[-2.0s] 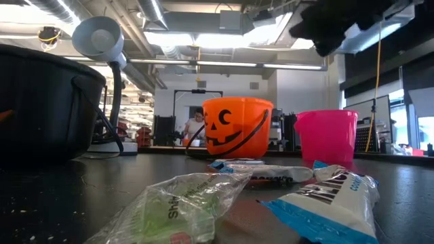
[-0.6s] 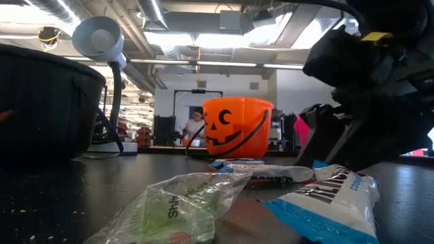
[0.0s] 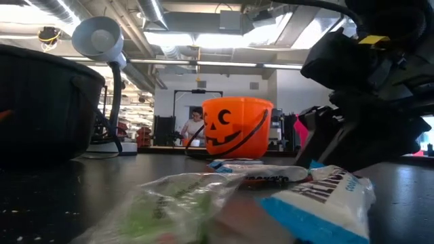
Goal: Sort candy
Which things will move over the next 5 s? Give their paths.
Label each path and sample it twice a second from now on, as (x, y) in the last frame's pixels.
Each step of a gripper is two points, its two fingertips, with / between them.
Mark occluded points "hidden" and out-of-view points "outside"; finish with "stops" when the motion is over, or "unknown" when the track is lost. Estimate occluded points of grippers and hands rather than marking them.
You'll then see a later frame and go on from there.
white and blue Hershey's bar: (264, 174) (262, 174) (261, 156) (260, 139) (234, 91) (216, 54) (211, 42) (209, 33) (157, 31) (79, 42) hidden
left gripper: outside outside outside outside outside (216, 39)/(203, 53) (214, 48)/(205, 60) (208, 39)/(203, 48) (157, 32)/(152, 37) (73, 43)/(68, 44) outside
right gripper: (312, 178)/(293, 169) (297, 178)/(285, 171) (294, 148)/(287, 143) (291, 119)/(289, 115) (265, 78)/(263, 79) (244, 42)/(243, 45) (237, 23)/(237, 26) (247, 9)/(243, 10) (257, 0)/(252, 0) (261, 0)/(256, 0) (271, 25)/(269, 22)

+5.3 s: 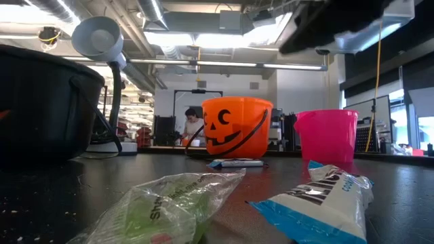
white and blue Hershey's bar: (237, 163) (237, 163) (237, 163) (238, 149) (239, 134) (240, 119) (232, 40) (232, 37) (232, 31) (233, 25) (232, 26)
green toy in clear wrapper: (162, 211) (162, 211) (162, 211) (165, 211) (168, 210) stops
right gripper: (280, 50)/(282, 45) (277, 133)/(271, 127) (267, 167)/(262, 162) (266, 153)/(261, 149) (264, 139)/(261, 137) (262, 125)/(260, 124) (259, 63)/(257, 61) (259, 60)/(257, 57) (259, 53)/(257, 51) (260, 40)/(255, 43) (266, 24)/(256, 42)

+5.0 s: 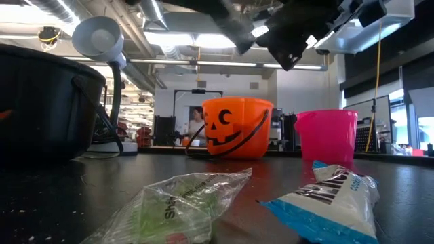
white and blue Hershey's bar: (331, 205) (331, 205) (331, 205) (331, 205) (331, 205) (331, 205) (330, 205) (327, 206) (344, 206) (337, 196) (330, 186)
green toy in clear wrapper: (171, 210) (171, 210) (171, 210) (171, 210) (171, 210) (171, 210) (170, 210) (165, 211) stops
left gripper: (229, 14)/(224, 17) outside outside outside outside outside outside outside outside outside (198, 0)/(182, 0)
right gripper: (266, 24)/(256, 42) (273, 21)/(259, 45) (280, 17)/(261, 49) (291, 19)/(266, 55) (315, 40)/(280, 73) (340, 60)/(293, 91) (361, 87)/(304, 113) (367, 141)/(306, 147) (349, 190)/(311, 175) (334, 159)/(308, 147) (319, 128)/(305, 120)

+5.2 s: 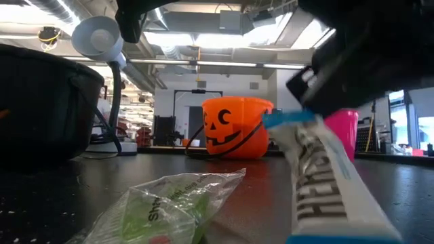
white and blue Hershey's bar: (327, 182) (350, 195) (350, 195) (333, 192) (290, 184) (251, 181) (254, 182) (256, 180) (249, 170) (224, 164) (214, 112)
green toy in clear wrapper: (162, 211) (162, 211) (162, 211) (162, 211) (162, 211) (156, 213) (163, 214) (168, 214) (165, 214) (151, 215) (147, 215)
right gripper: (313, 115)/(304, 108) (319, 76)/(310, 70) (327, 103)/(308, 106) (328, 156)/(301, 162) (312, 192)/(298, 179) (301, 183)/(294, 176) (305, 142)/(286, 143) (303, 126)/(274, 126) (282, 193)/(251, 167) (276, 192)/(256, 170) (261, 142)/(254, 133)

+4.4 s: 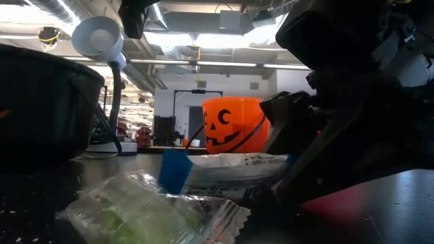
white and blue Hershey's bar: (227, 174) (216, 122) (221, 50) hidden hidden hidden hidden hidden hidden hidden hidden
right gripper: (279, 202)/(256, 178) (264, 152)/(254, 141) (258, 78)/(254, 73) (255, 17)/(252, 15) (254, 0)/(251, 0) (254, 0)/(251, 0) (260, 0)/(253, 0) stops

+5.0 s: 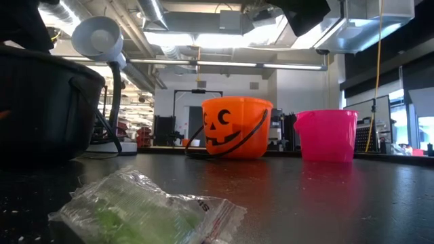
green toy in clear wrapper: (146, 215) (146, 215) (146, 211) (146, 208) (170, 196) (203, 183) (223, 157) (248, 58) (259, 54) hidden hidden
right gripper: (261, 0)/(256, 0) (231, 0)/(227, 4) (204, 103)/(197, 85) (178, 205)/(167, 167) (188, 208)/(177, 180) (222, 197)/(209, 173) (245, 165)/(237, 155) (265, 66)/(259, 60) (271, 57)/(267, 53) (285, 58)/(281, 54) (302, 58)/(297, 53)

